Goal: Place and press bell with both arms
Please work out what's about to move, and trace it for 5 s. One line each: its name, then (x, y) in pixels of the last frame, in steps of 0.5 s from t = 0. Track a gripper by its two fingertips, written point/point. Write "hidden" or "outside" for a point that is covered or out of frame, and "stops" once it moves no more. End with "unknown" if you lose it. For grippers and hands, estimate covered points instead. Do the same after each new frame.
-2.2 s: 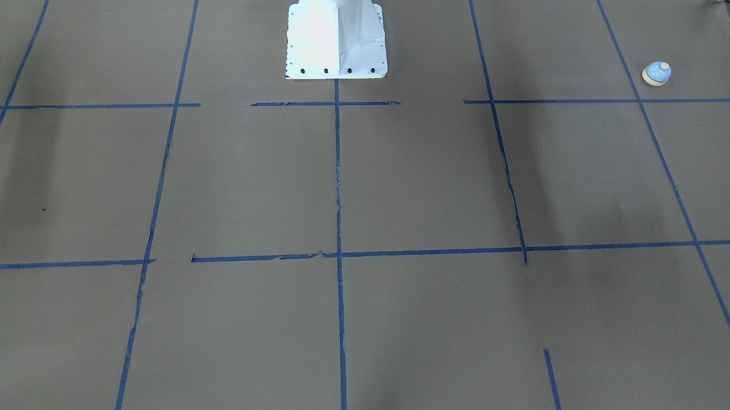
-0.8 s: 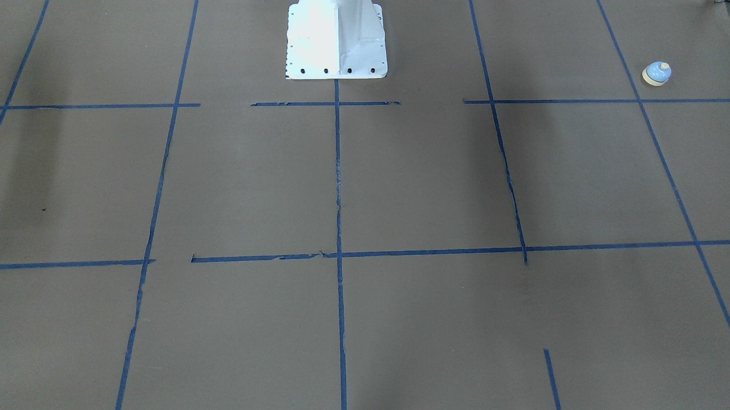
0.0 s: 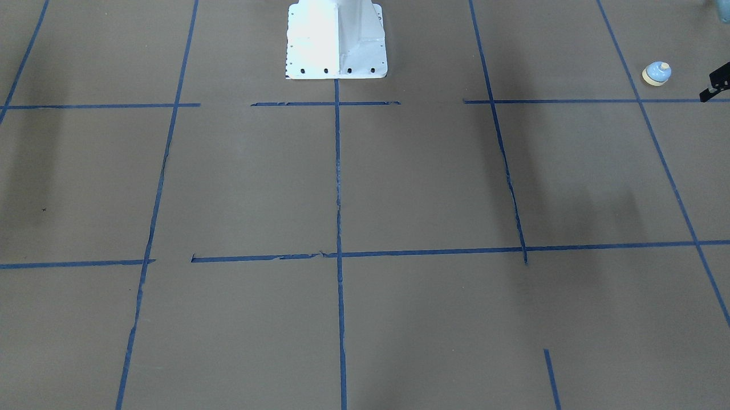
robot's left gripper: outside/(700, 98) (729, 96)/(692, 91) (699, 94)/(663, 91) (692, 92)/(659, 88) (684, 86)/(653, 81) (679, 81)/(648, 76) (674, 80)/(644, 74) (672, 79)/(641, 72) (670, 78)/(640, 71) stops

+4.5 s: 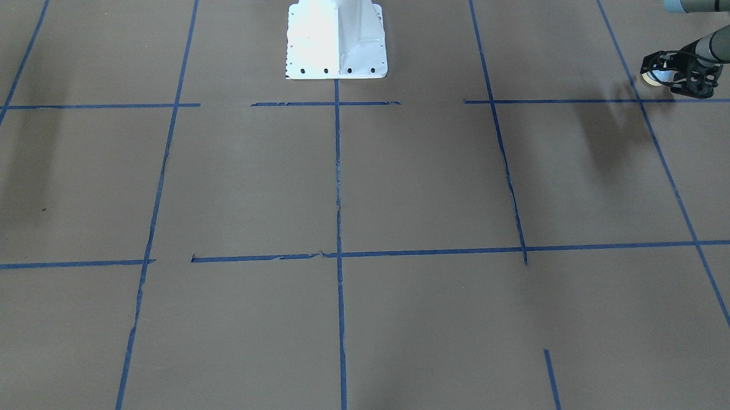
light blue call bell: (656, 73) (656, 73) (656, 73) (657, 73) (653, 76) (649, 86) (650, 103) (639, 124) (607, 158) (552, 171) (487, 176)
robot's left gripper: (668, 77)/(638, 71) (665, 77)/(638, 71) (664, 77)/(637, 71) (660, 76)/(639, 71) (658, 79)/(637, 73) (653, 90)/(631, 84) (657, 106)/(633, 101) (645, 134)/(619, 128) (621, 164)/(593, 158) (566, 175)/(537, 171) (492, 176)/(462, 175)

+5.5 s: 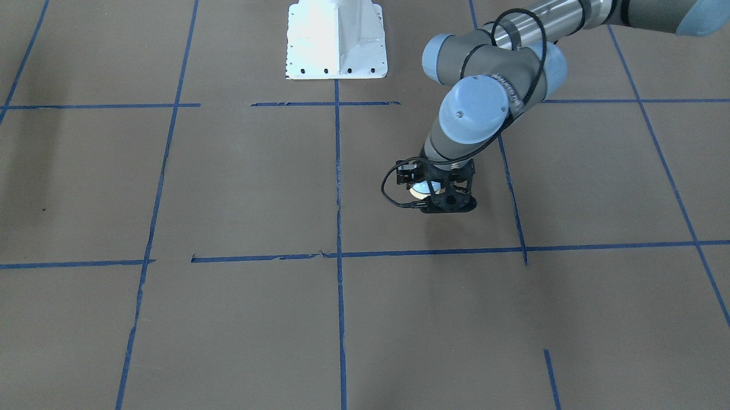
light blue call bell: (425, 184) (379, 193) (346, 201) (340, 205) stops
robot's left gripper: (430, 185)/(400, 186) (379, 191)/(349, 192) (354, 201)/(325, 203) (352, 205)/(323, 206) (350, 206)/(322, 207) (349, 205)/(321, 206) (352, 204)/(317, 205) (354, 206)/(313, 207) (395, 197)/(354, 199) (466, 175)/(422, 175) (573, 190)/(524, 186)
robot's right gripper: outside outside outside outside outside outside outside outside outside outside (119, 140)/(70, 154)

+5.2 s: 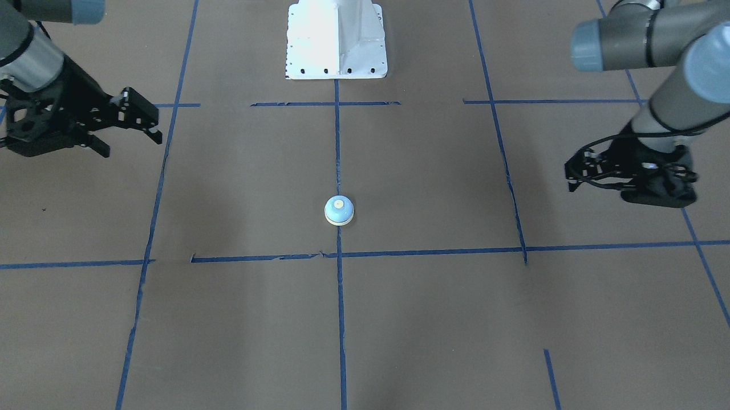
robot's left gripper: (619, 192)/(569, 186) outside/(701, 172) outside outside stops
robot's right gripper: (158, 140)/(110, 153) (236, 131)/(189, 140) (299, 133)/(253, 139) (354, 151)/(322, 152) (345, 162)/(345, 162) (332, 181)/(332, 181) (332, 195)/(332, 195) (338, 200)/(338, 200) stops

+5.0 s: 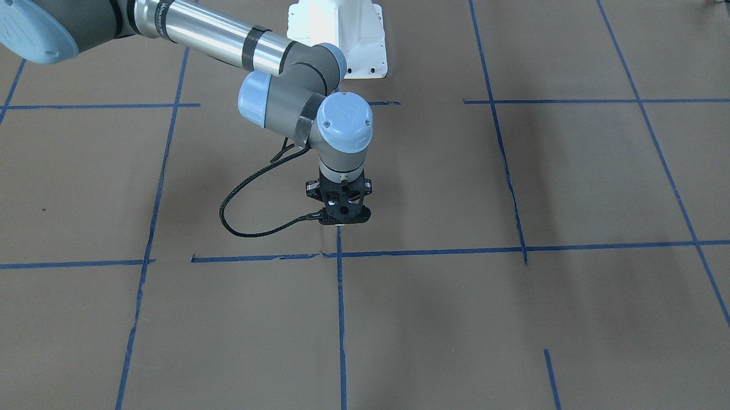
robot's right gripper: (338, 204)/(338, 204) (342, 205)/(342, 205) (340, 205)/(340, 205) (341, 205)/(341, 205) (347, 204)/(347, 204) (314, 212)/(290, 213) (191, 240)/(137, 249) (8, 216)/outside outside outside outside

